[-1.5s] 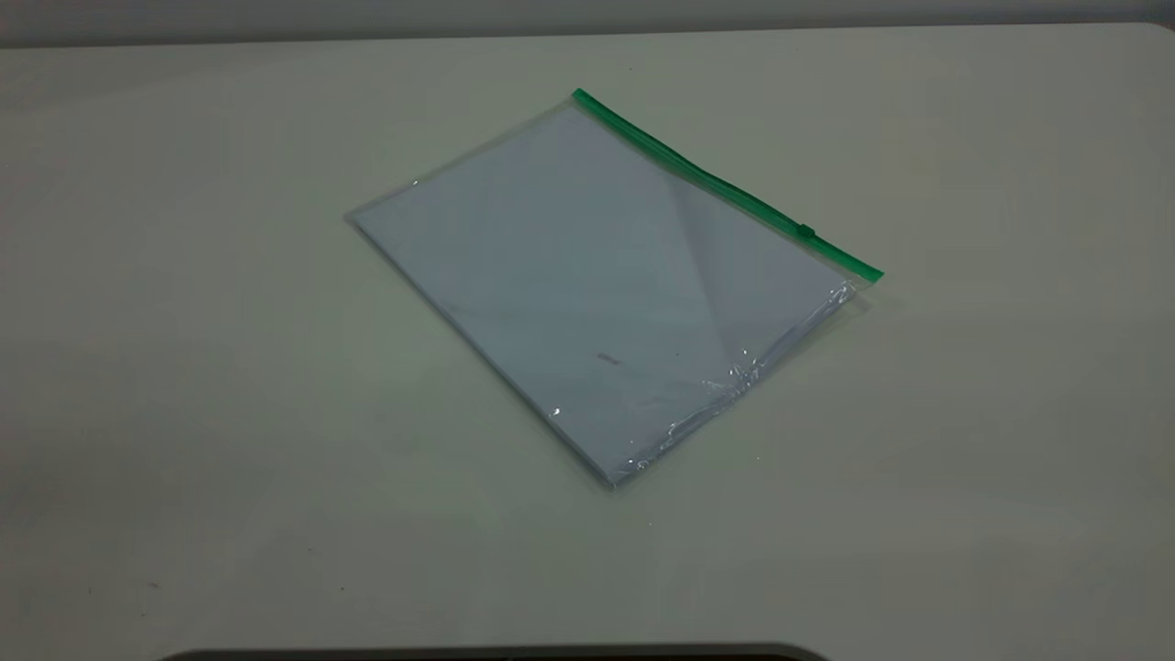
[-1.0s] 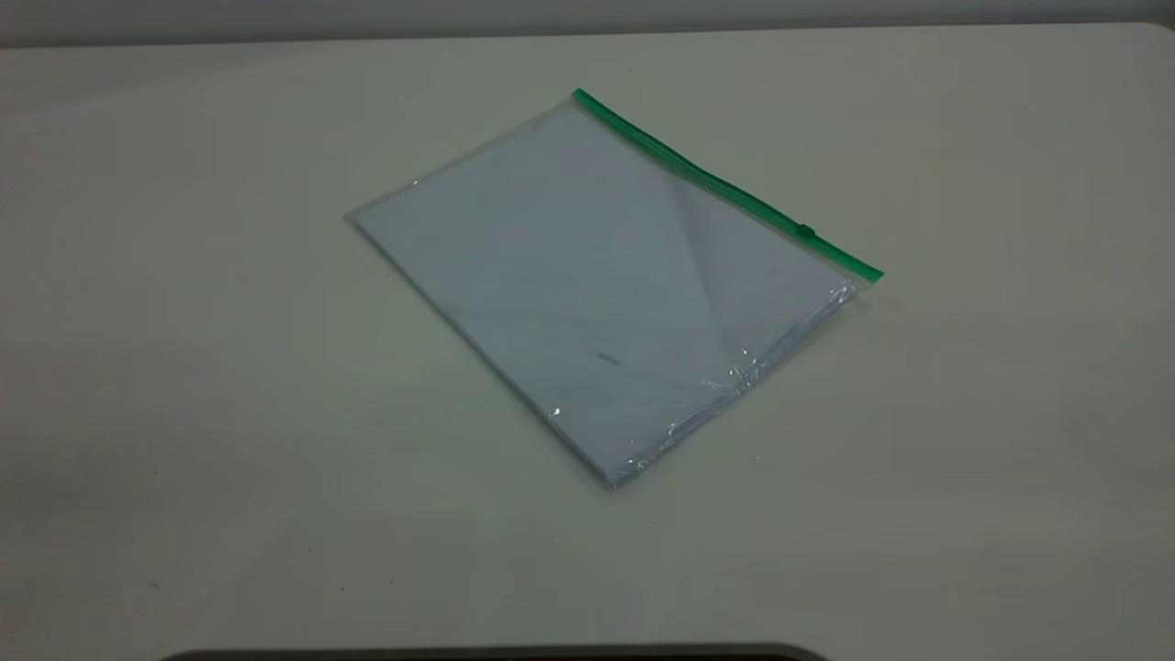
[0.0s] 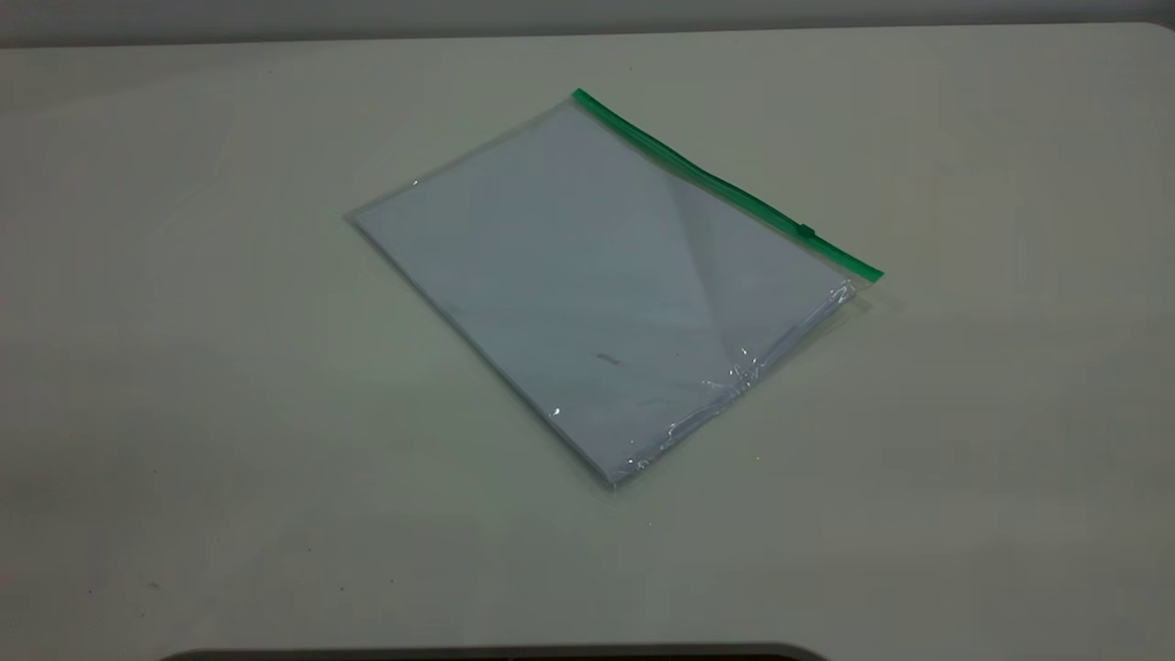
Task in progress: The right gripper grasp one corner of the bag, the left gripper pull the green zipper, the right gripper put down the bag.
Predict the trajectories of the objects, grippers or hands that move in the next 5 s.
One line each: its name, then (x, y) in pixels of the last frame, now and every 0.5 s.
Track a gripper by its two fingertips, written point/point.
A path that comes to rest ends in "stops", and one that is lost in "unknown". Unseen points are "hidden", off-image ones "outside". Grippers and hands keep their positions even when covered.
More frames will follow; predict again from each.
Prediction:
robot's right gripper: outside outside outside outside (995, 226)/(1070, 209) (818, 295)/(876, 288) (854, 219)/(895, 247) (844, 269)/(881, 299) (786, 272)/(820, 301) (766, 292)/(776, 299) (779, 267)/(796, 285)

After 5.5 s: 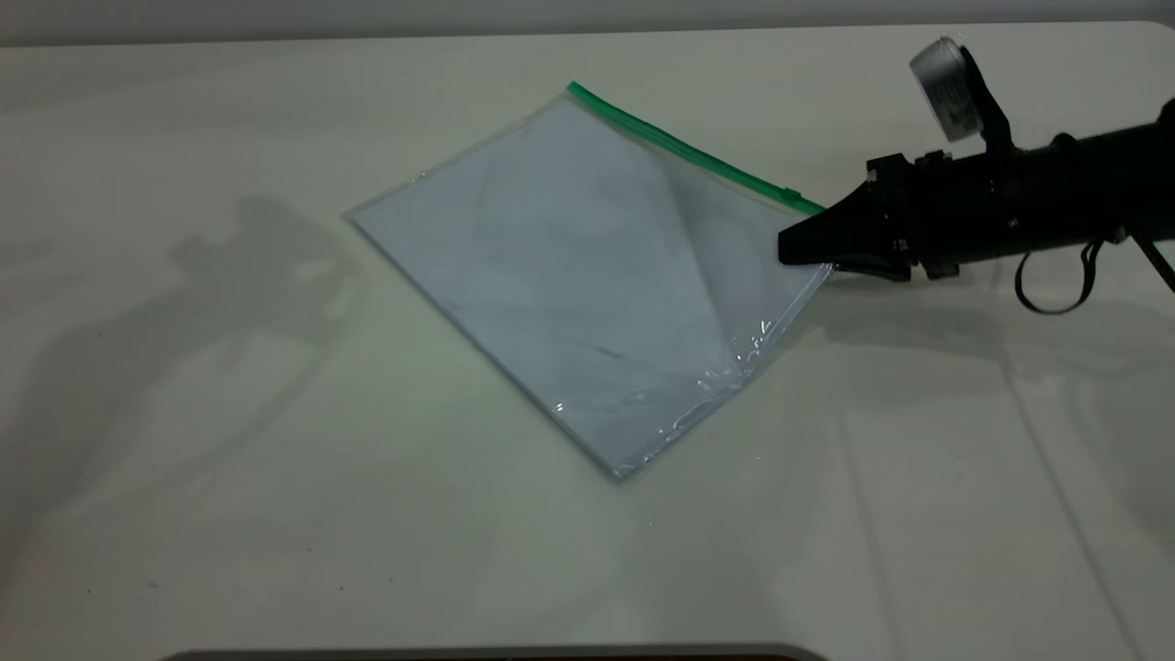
clear plastic bag with green zipper: (602, 268) (616, 271) (630, 274) (628, 277) (597, 283) (595, 272) (592, 251) (583, 252) (566, 264) (565, 268) (581, 256)
robot's left gripper: outside outside/(377, 9) (573, 49)/(585, 112) (686, 74)/(697, 133) (696, 93)/(704, 151) (693, 93)/(703, 151) (684, 88)/(696, 146) (674, 83)/(688, 141) (680, 98)/(687, 132) (689, 117)/(690, 122) (689, 107)/(690, 112)
robot's right gripper: (784, 249)/(786, 251) (794, 182)/(795, 182) (792, 197)/(793, 196) (797, 203)/(798, 202) (768, 210)/(769, 208) (764, 177)/(765, 175) (754, 131)/(755, 129) (730, 149)/(731, 146) (717, 156)/(718, 154) (717, 156)/(718, 154) (735, 130)/(736, 129)

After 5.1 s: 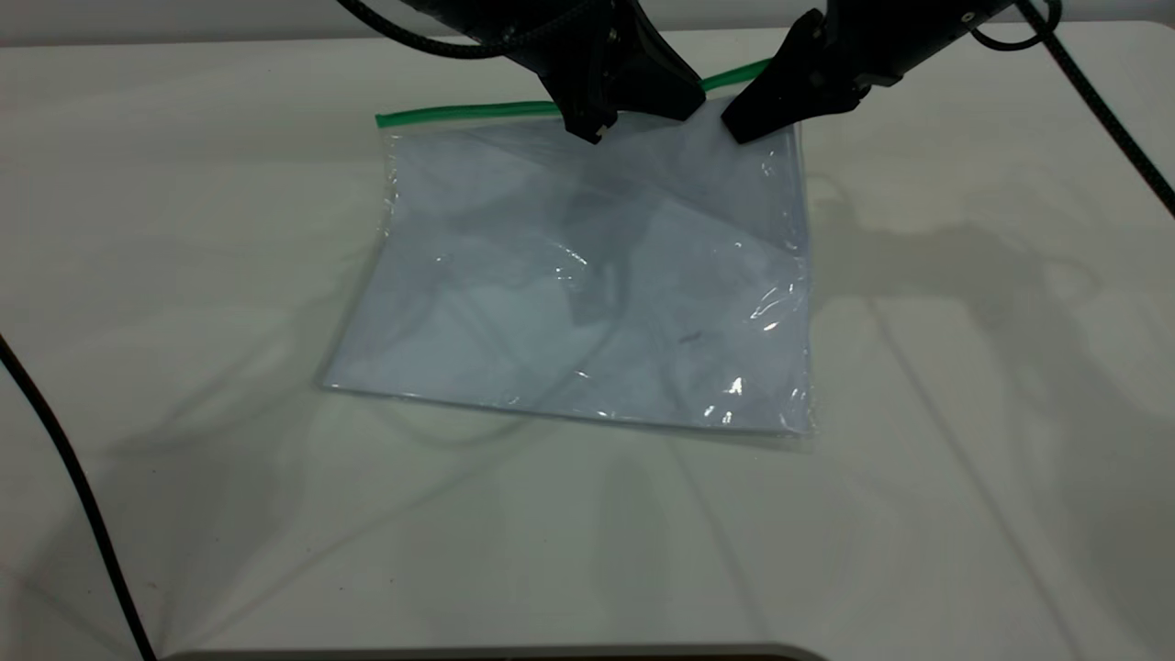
clear plastic bag with green zipper: (584, 253) (614, 238) (633, 222) (651, 216) (674, 222) (719, 225) (716, 250) stops
robot's left gripper: (686, 104)/(687, 109) (635, 84)/(637, 89) (540, 62)/(542, 66) (473, 69)/(474, 73) (447, 80)/(449, 84) (434, 67)/(446, 98) outside outside outside outside outside
robot's right gripper: (740, 123)/(741, 122) (774, 97)/(776, 97) (818, 84)/(819, 83) (834, 88)/(836, 87) (842, 92)/(844, 92) (858, 91)/(870, 89) (893, 17)/(949, 7) outside outside outside outside

